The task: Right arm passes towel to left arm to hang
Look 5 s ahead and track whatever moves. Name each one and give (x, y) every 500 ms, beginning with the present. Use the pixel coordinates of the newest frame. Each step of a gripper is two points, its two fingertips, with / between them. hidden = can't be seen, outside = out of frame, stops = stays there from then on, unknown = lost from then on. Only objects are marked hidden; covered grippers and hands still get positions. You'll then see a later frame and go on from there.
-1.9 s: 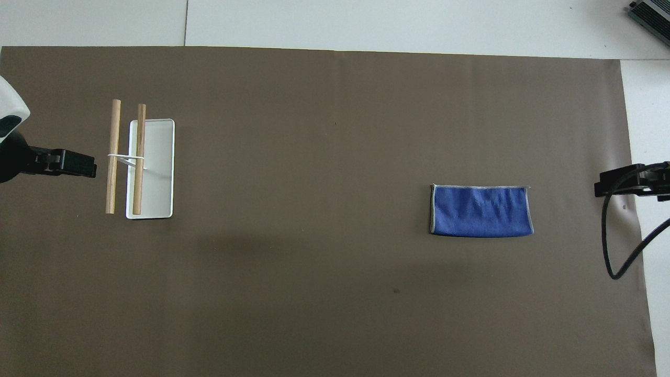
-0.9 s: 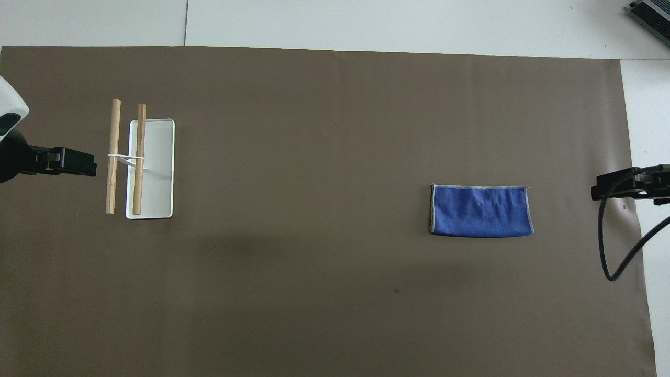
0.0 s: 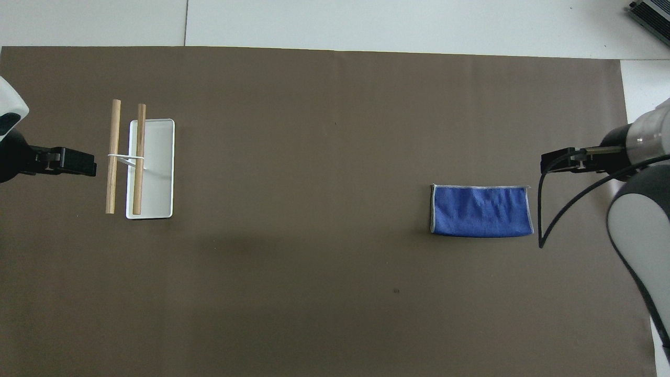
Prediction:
blue towel: (482, 210) (482, 210) (482, 210) (482, 210) (482, 210) (482, 210) (482, 210) (461, 193) (429, 150) (350, 126) (313, 122)
robot's left gripper: (88, 169)/(31, 168) (88, 169)/(31, 168) (88, 169)/(31, 168) (88, 169)/(31, 169) (88, 169)/(31, 169) (88, 169)/(31, 169) (88, 169)/(31, 169) (88, 161)/(31, 167) (108, 131)/(67, 165) (145, 100)/(133, 152) (164, 90)/(177, 144)
robot's right gripper: (583, 165)/(533, 166) (526, 190)/(486, 190) (510, 205)/(474, 207) (514, 210)/(479, 213) (510, 211)/(476, 213) (503, 212)/(479, 214) (487, 206)/(486, 206) (469, 170)/(467, 170) (434, 136)/(434, 135) (376, 113)/(376, 111) (342, 112)/(342, 110)

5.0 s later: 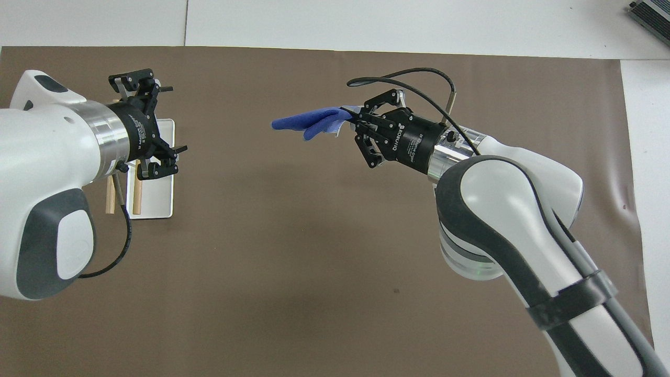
blue towel: (313, 121) (284, 136) (288, 137) (292, 134) (290, 137) (292, 136) (294, 137) (285, 141) (251, 127) (209, 118) (157, 123)
robot's left gripper: (164, 90)/(178, 144) (219, 91)/(236, 139) (235, 90)/(252, 136) (240, 114)/(251, 154) (254, 111)/(263, 152) (264, 128)/(267, 144) (265, 139)/(265, 140) (257, 124)/(257, 125) (225, 92)/(225, 93) (146, 96)/(146, 97) (95, 103)/(95, 104)
robot's right gripper: (341, 112)/(342, 110) (309, 126)/(309, 124) (308, 127)/(308, 125) (311, 124)/(311, 123) (307, 128)/(307, 126) (307, 128)/(307, 126) (308, 129)/(308, 127) (327, 142)/(322, 118) (421, 130)/(389, 116) (510, 121)/(467, 121) (581, 140)/(532, 136)

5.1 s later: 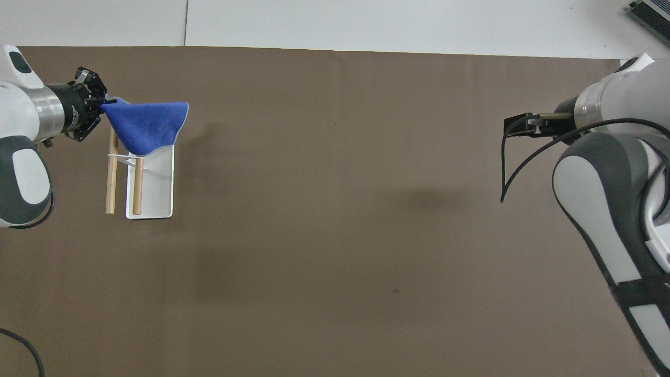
blue towel: (148, 125) (130, 121) (113, 122) (104, 126) (115, 127) (122, 128) (123, 128) (123, 127) (130, 130) stops
robot's left gripper: (91, 104)/(91, 105) (65, 109)/(65, 110) (39, 114)/(38, 115) (49, 111)/(48, 111) (67, 110)/(67, 111) (81, 111)/(81, 112) (82, 105)/(76, 117) (74, 85)/(58, 115) (70, 89)/(46, 115) (80, 106)/(44, 123) (82, 123)/(40, 135)
robot's right gripper: (597, 144)/(547, 138) (647, 176)/(593, 166) (648, 190)/(594, 179) stops

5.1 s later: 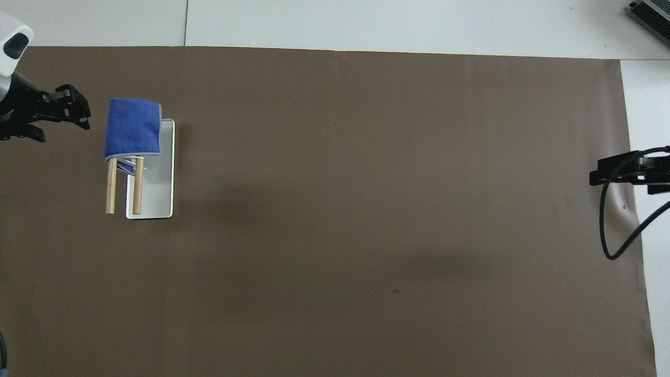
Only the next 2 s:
robot's left gripper: (80, 126)/(38, 137) (70, 145)/(7, 155) stops

